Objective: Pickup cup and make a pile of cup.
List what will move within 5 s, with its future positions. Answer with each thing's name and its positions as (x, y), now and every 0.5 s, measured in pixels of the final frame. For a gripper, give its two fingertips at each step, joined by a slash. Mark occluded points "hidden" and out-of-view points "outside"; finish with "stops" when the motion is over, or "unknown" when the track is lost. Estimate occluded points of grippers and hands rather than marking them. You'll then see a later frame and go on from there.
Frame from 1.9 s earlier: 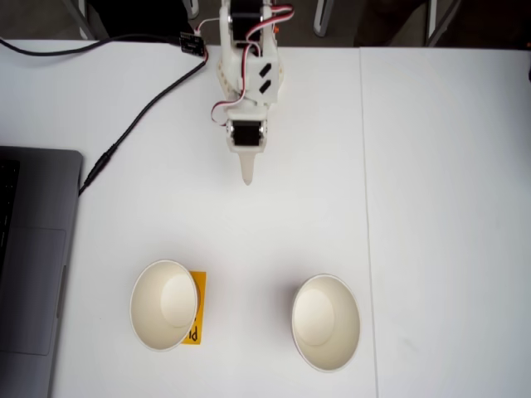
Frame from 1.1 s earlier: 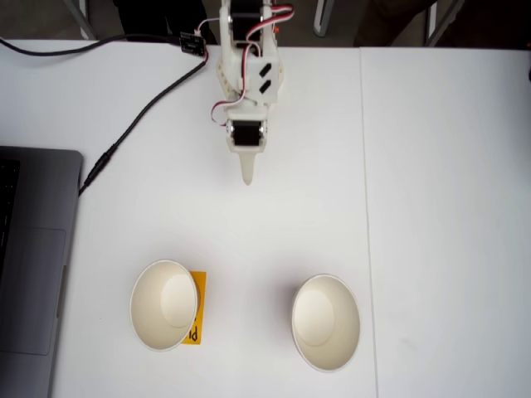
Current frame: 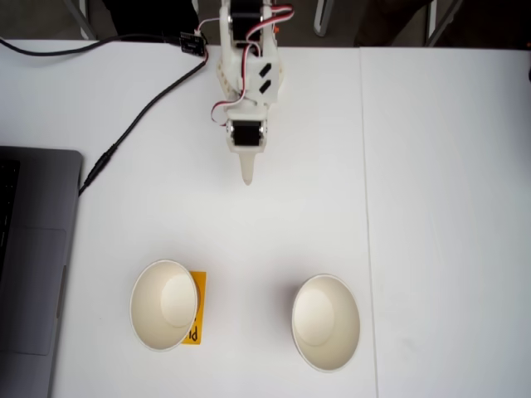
white robot gripper: (247, 183)/(247, 179) (247, 183)/(247, 179) (247, 183)/(247, 179) (247, 183)/(247, 179) (247, 183)/(247, 179) (247, 182)/(247, 178) (247, 188)/(247, 184) (229, 209)/(229, 204) (195, 238)/(197, 231) (154, 268)/(158, 259) (154, 283)/(162, 258)

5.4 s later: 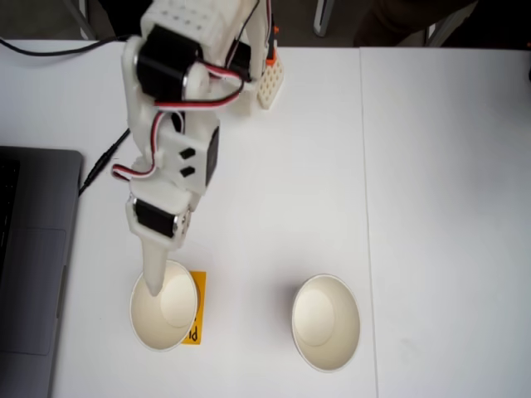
white robot gripper: (154, 294)/(166, 257) (160, 299)/(173, 253) (163, 300)/(177, 251) (149, 311)/(165, 262) (151, 300)/(167, 252) (157, 287)/(172, 240) (161, 287)/(176, 239) (165, 291)/(179, 242) (164, 300)/(178, 249) (166, 300)/(180, 250) (173, 275)/(179, 252)

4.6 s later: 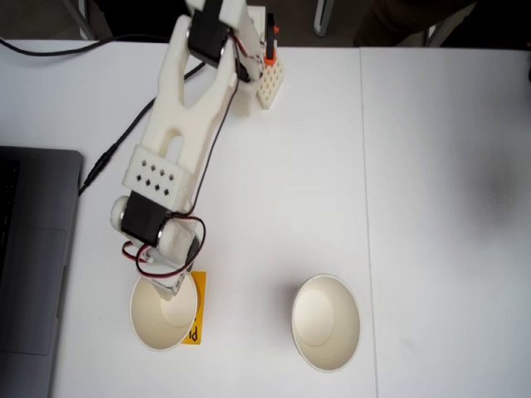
paper cup with yellow note: (165, 305) (167, 293) (166, 292) (174, 298) (212, 295) (257, 289) (302, 284) (345, 276) (361, 279) (355, 286) (334, 294)
white robot gripper: (167, 300)/(180, 250) (174, 268)/(179, 252) (174, 262)/(177, 254) (178, 271)/(181, 262) (212, 266)/(214, 258) (254, 258)/(254, 249) (295, 250)/(294, 240) (330, 244)/(327, 235) (343, 248)/(340, 240) (338, 256)/(335, 248) (319, 261)/(316, 253)

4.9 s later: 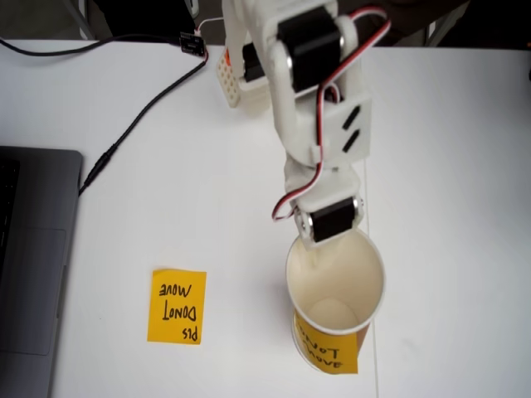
paper cup with yellow note: (335, 297) (331, 282) (329, 278) (342, 278) (347, 279) (349, 279) (352, 284) (355, 298) (343, 304) stops
plain paper cup: (325, 322) (325, 322) (325, 322) (326, 330) (326, 333) (326, 335) (326, 336) (326, 336) (326, 336) (321, 325) (321, 321)
white robot gripper: (319, 265)/(317, 256) (315, 249)/(313, 241) (314, 243)/(311, 235) (325, 246)/(322, 237) (329, 245)/(326, 237) (331, 244)/(328, 236) (333, 249)/(330, 241) (337, 263)/(334, 255) (328, 269)/(325, 261) (326, 272)/(323, 264) (334, 294)/(322, 262)

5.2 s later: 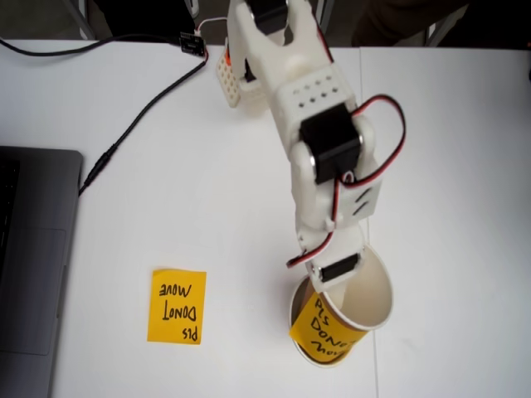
paper cup with yellow note: (342, 303) (326, 308) (324, 306) (328, 303) stops
white robot gripper: (339, 305)/(322, 261) (328, 298)/(314, 248) (324, 296)/(311, 243) (329, 291)/(315, 241) (313, 253)/(308, 232) (286, 253)/(284, 241) (249, 243)/(249, 236) (239, 217)/(239, 211) (241, 171)/(241, 167) (241, 172)/(241, 167) (241, 203)/(241, 198)

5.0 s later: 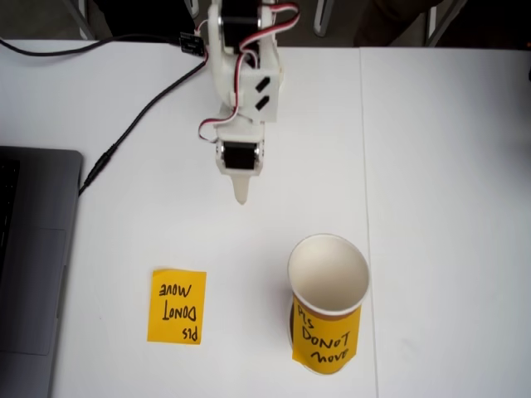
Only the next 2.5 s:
white robot gripper: (241, 203)/(241, 198) (243, 198)/(243, 193) (245, 196)/(245, 191) (249, 197)/(249, 192) (252, 197)/(252, 192) (255, 197)/(255, 192)

